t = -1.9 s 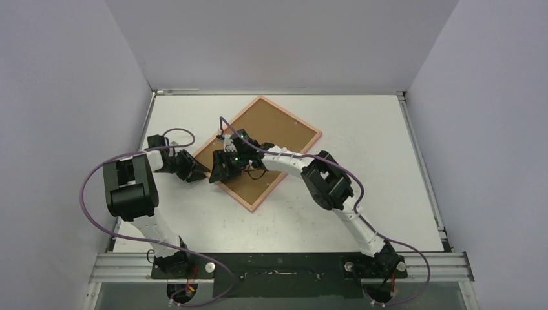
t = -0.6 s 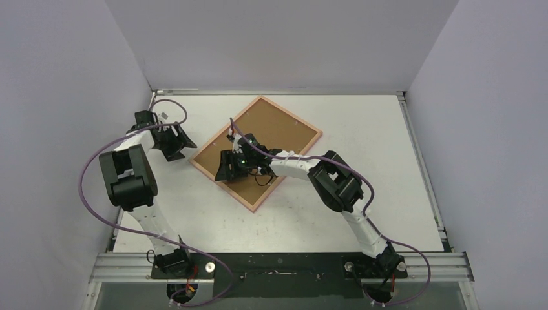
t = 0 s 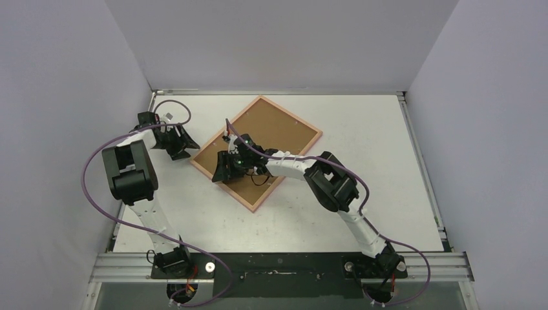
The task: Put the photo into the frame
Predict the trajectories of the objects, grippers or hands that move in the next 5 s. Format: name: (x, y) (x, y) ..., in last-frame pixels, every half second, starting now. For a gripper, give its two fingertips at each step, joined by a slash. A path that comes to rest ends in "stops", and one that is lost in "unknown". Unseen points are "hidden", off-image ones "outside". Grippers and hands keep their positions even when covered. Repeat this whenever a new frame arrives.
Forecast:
pink picture frame with photo: (257, 150) (256, 150) (255, 150) (255, 150) (255, 150) (255, 150) (255, 150) (255, 150) (257, 150) (282, 157) (300, 162)
robot's left gripper: (190, 154)/(199, 147) (192, 155)/(200, 148) (192, 155)/(199, 148) (192, 155)/(199, 148) (192, 155)/(199, 148) (192, 155)/(199, 148) (191, 154)/(198, 147) (191, 137)/(200, 130) (210, 138)/(220, 133) (233, 160)/(240, 156) (238, 165)/(242, 160)
robot's right gripper: (213, 181)/(221, 180) (210, 181)/(218, 179) (212, 180)/(221, 179) (213, 180)/(221, 178) (211, 179)/(219, 177) (209, 179)/(217, 177) (212, 175)/(221, 174) (256, 130)/(267, 134) (289, 145)/(306, 150) (292, 143)/(309, 147) (261, 142)/(277, 142)

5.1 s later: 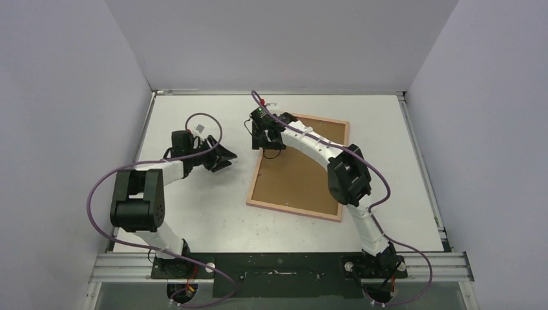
pink picture frame with photo: (302, 163) (302, 163) (302, 163) (302, 163) (302, 163) (302, 163) (297, 153) (294, 151) (291, 147) (284, 143) (267, 134)
robot's left gripper: (232, 162)/(236, 156) (221, 169)/(229, 160) (205, 178)/(221, 162) (201, 178)/(216, 164) (204, 179)/(218, 166) (207, 176)/(219, 163) (225, 168)/(238, 160) (239, 169)/(248, 161) (248, 161)/(249, 160) (240, 151)/(243, 149) (228, 137)/(233, 137)
robot's right gripper: (259, 148)/(275, 147) (255, 152)/(269, 151) (253, 155)/(262, 153) (257, 157)/(265, 156) (258, 160)/(264, 158) (258, 158)/(263, 157) (253, 141)/(259, 141) (250, 140)/(255, 142) (249, 132)/(254, 134) (250, 114)/(264, 120) (288, 80)/(304, 90)

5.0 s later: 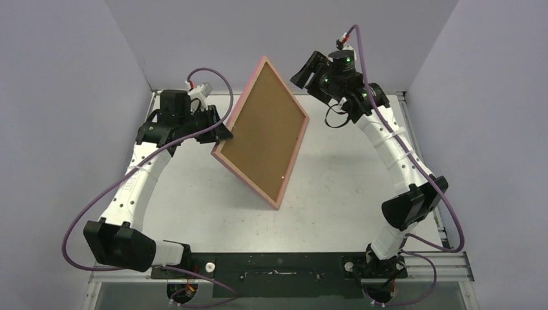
pink picture frame with photo: (265, 134) (257, 129) (263, 130) (271, 131) (277, 132) (283, 131) (286, 130) (286, 133) (289, 143) (295, 157) (299, 163)
robot's left gripper: (227, 135)/(232, 135) (223, 124)/(228, 125) (237, 126)/(242, 130) (247, 129)/(252, 133) (252, 131)/(257, 136) (256, 134)/(260, 139) (258, 136)/(262, 142) (244, 122)/(264, 141) (233, 116)/(256, 123) (232, 156)/(251, 155) (226, 167)/(245, 164)
robot's right gripper: (291, 80)/(307, 90) (286, 96)/(301, 106) (280, 91)/(296, 104) (281, 99)/(297, 112) (279, 98)/(292, 113) (284, 113)/(295, 127) (286, 118)/(292, 127) (292, 119)/(296, 126) (312, 135)/(317, 140) (324, 168)/(329, 172) (328, 181)/(334, 186)

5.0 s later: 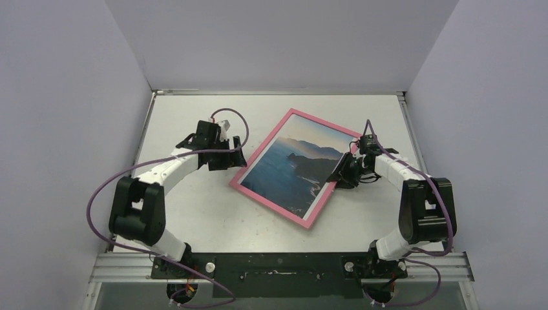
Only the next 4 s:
pink picture frame with photo: (299, 163) (300, 165) (299, 165) (296, 164) (291, 163) (285, 162) stops
robot's left gripper: (227, 167)/(246, 164) (243, 156)/(258, 156) (250, 151)/(258, 151) (248, 164)/(252, 163) (238, 172)/(243, 171) (220, 162)/(239, 159) (197, 142)/(223, 136) (162, 152)/(193, 148) unknown
robot's right gripper: (328, 181)/(334, 186) (330, 182)/(341, 190) (333, 182)/(344, 190) (329, 169)/(337, 174) (316, 156)/(326, 160) (325, 137)/(344, 145) (351, 134)/(376, 146) (406, 137)/(439, 156) unknown

